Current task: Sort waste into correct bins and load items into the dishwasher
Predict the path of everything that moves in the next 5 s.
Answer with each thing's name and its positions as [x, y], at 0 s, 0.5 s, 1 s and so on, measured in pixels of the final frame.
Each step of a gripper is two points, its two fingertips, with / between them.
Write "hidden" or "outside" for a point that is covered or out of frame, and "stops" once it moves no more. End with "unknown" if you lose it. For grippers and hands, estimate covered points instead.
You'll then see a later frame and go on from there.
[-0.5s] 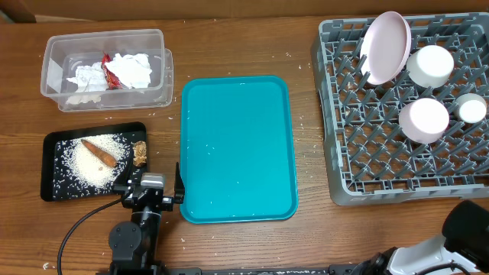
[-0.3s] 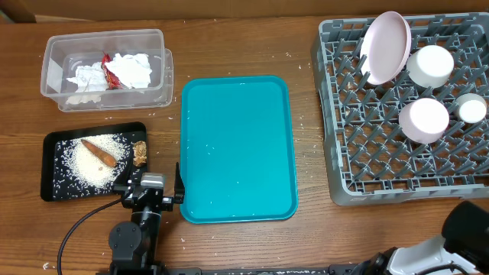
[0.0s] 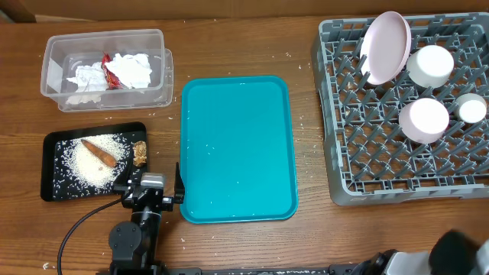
robot's right gripper: outside outside [424, 58]/[464, 78] [364, 125]/[399, 129] [347, 147]/[383, 144] [348, 153]/[385, 151] [351, 154]/[389, 152] stops

